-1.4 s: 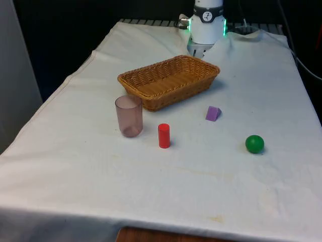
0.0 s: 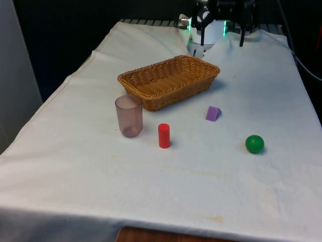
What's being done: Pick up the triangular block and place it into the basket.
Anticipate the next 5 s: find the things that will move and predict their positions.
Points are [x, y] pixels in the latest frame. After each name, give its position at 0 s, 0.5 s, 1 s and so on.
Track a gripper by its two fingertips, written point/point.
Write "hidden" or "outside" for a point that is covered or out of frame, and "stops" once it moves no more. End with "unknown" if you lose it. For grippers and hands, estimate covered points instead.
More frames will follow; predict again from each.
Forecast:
purple triangular block: [213, 113] [213, 113] [213, 113] [213, 113] [213, 113] [213, 113] [213, 113] [213, 113] [213, 113] [214, 109] [215, 100]
black two-finger gripper: [202, 45]/[241, 46] [209, 59]/[248, 60] [214, 72]/[251, 74] [213, 84]/[248, 87] [210, 94]/[244, 98] [205, 101]/[238, 105] [200, 105]/[234, 110] [198, 107]/[231, 112] [205, 112]/[222, 115] [207, 109]/[220, 111] [208, 100]/[222, 102]

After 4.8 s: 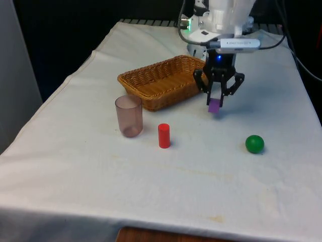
purple triangular block: [214, 105] [214, 91] [205, 84] [194, 78] [184, 69] [173, 68] [164, 77] [157, 82] [150, 84] stops
black two-finger gripper: [208, 105]/[221, 107] [207, 91]/[221, 93] [199, 83]/[212, 85] [188, 77]/[201, 79] [178, 70]/[191, 71] [167, 69]/[179, 71] [159, 77]/[170, 79] [153, 79]/[171, 82] [147, 76]/[176, 81] [151, 66]/[181, 70] [154, 53]/[186, 56]

